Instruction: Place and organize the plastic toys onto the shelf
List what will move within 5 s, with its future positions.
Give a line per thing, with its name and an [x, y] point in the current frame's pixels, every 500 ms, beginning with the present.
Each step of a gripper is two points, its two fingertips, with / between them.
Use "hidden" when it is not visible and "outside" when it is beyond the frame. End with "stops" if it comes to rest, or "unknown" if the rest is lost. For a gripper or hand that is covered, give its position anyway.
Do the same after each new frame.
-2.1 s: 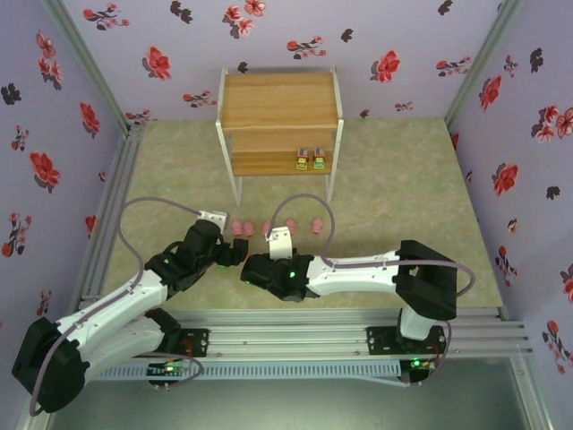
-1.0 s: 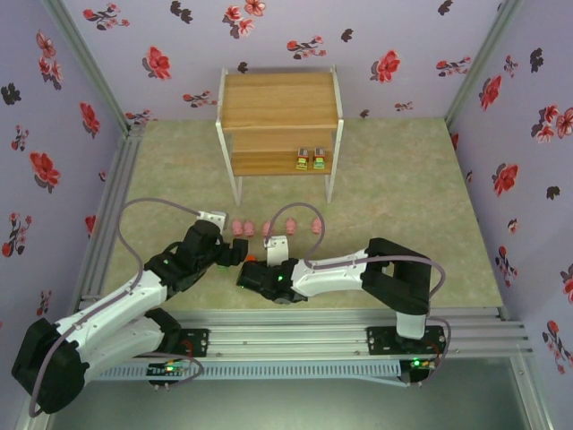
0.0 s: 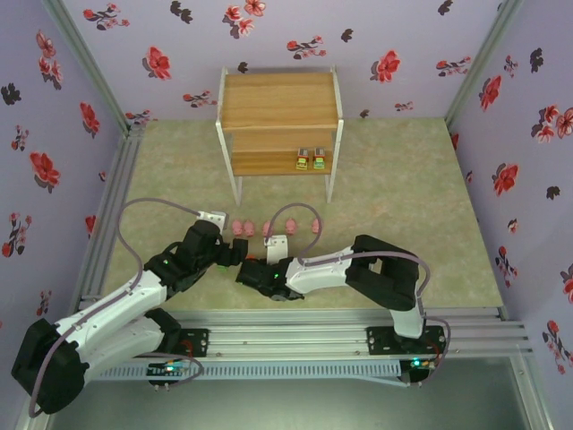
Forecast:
robot's left gripper: [214, 236]/[242, 241] [214, 236]/[242, 241] [214, 237]/[242, 242] [219, 239]/[247, 245] [231, 241]/[256, 250] [233, 242]/[258, 250] [231, 242]/[256, 250] [231, 243]/[257, 252] [234, 245]/[259, 256] stops
robot's right gripper: [276, 260]/[282, 260] [277, 260]/[278, 260] [284, 260]/[284, 260] [294, 244]/[294, 244] [304, 224]/[304, 224] [298, 189]/[298, 189] [290, 170]/[290, 170] [284, 164]/[284, 164] stops

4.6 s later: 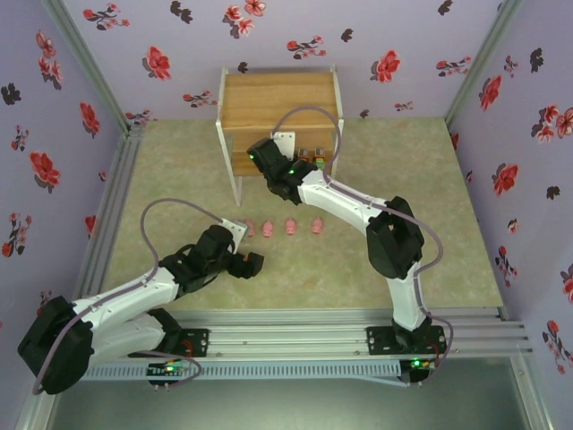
robot's left gripper: [235, 246]/[260, 257] [235, 246]/[260, 256] [235, 246]/[260, 257] [235, 245]/[260, 256] [235, 245]/[260, 256] [232, 242]/[258, 253] [223, 235]/[253, 245] [210, 247]/[240, 250] [200, 257]/[230, 258] [203, 261]/[230, 261] [208, 266]/[230, 265]
robot's right gripper: [285, 158]/[285, 158] [286, 161]/[286, 161] [286, 161]/[288, 161] [286, 162]/[291, 162] [283, 159]/[289, 159] [285, 172]/[290, 172] [300, 195]/[308, 194] [328, 228]/[339, 226] [327, 237]/[341, 233] stops

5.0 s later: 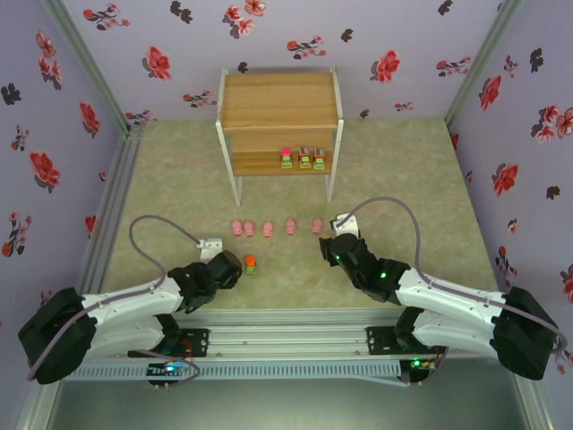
robot's left gripper: [208, 266]/[230, 265] [211, 267]/[229, 266] [212, 264]/[229, 264] [213, 262]/[231, 263] [217, 261]/[231, 261] [219, 261]/[229, 261] [219, 254]/[228, 255] [230, 236]/[239, 236] [255, 209]/[264, 210] [263, 185]/[272, 185] [262, 166]/[271, 166]

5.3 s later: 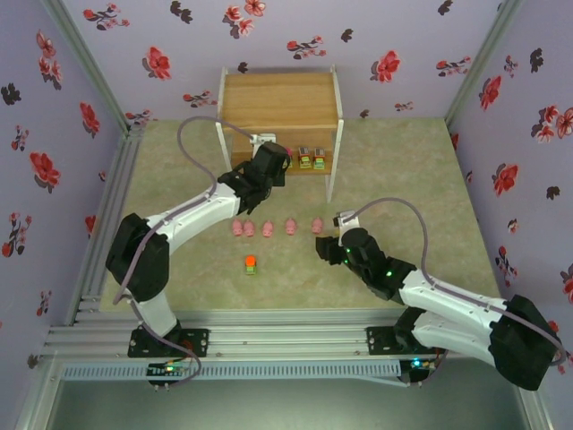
robot's left gripper: [264, 163]/[273, 163] [266, 161]/[275, 161] [266, 160]/[275, 160] [266, 161]/[275, 161] [266, 163]/[279, 163] [267, 163]/[281, 163] [264, 164]/[279, 164] [256, 189]/[272, 190] [245, 219]/[262, 221] [246, 245]/[264, 247] [246, 259]/[263, 259]
robot's right gripper: [323, 235]/[333, 233] [322, 236]/[332, 234] [322, 236]/[332, 234] [322, 236]/[331, 234] [321, 237]/[331, 234] [321, 237]/[331, 234] [321, 237]/[331, 234] [318, 238]/[328, 235] [314, 243]/[326, 238] [307, 249]/[320, 242] [304, 250]/[318, 242]

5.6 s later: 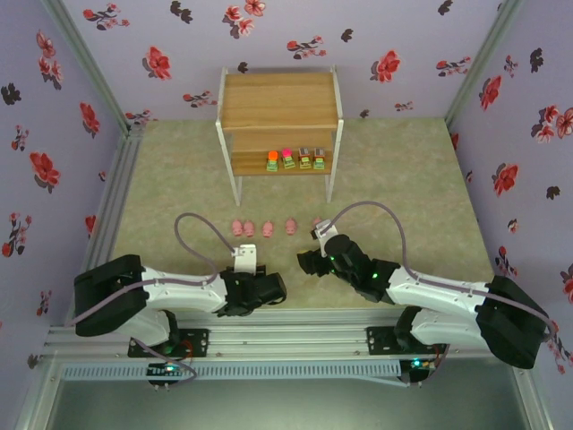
robot's left gripper: [240, 267]/[258, 267] [240, 265]/[258, 264] [241, 265]/[258, 265] [243, 265]/[259, 265] [244, 266]/[258, 266] [247, 266]/[256, 266] [252, 257]/[262, 257] [248, 228]/[258, 227] [246, 194]/[256, 194] [249, 175]/[259, 175] [249, 162]/[258, 161]
robot's right gripper: [304, 250]/[318, 243] [304, 251]/[318, 243] [304, 251]/[318, 243] [303, 250]/[318, 243] [303, 251]/[318, 243] [303, 251]/[317, 243] [295, 238]/[310, 230] [298, 236]/[314, 229] [300, 232]/[316, 225] stops

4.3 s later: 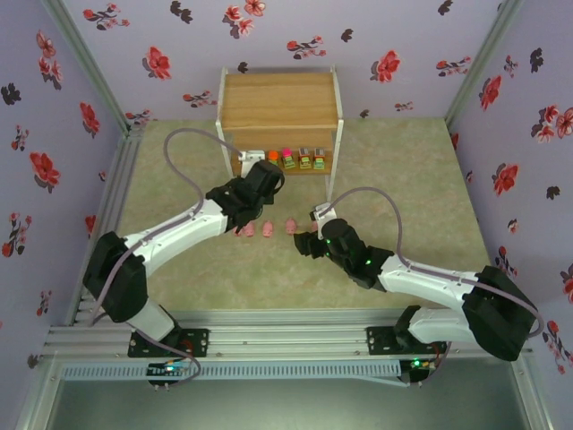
robot's left gripper: [250, 180]/[260, 180] [249, 165]/[259, 165] [248, 162]/[257, 162] [249, 162]/[259, 162] [249, 163]/[259, 163] [246, 164]/[261, 163] [247, 161]/[263, 161] [245, 171]/[262, 172] [240, 194]/[263, 197] [234, 206]/[263, 213] [232, 209]/[260, 215]
robot's right gripper: [301, 231]/[317, 224] [301, 232]/[317, 226] [300, 233]/[316, 226] [299, 233]/[315, 226] [298, 234]/[314, 227] [298, 234]/[313, 227] [298, 234]/[313, 227] [298, 234]/[314, 227] [306, 231]/[324, 226] [308, 220]/[326, 219] [316, 225]/[333, 225]

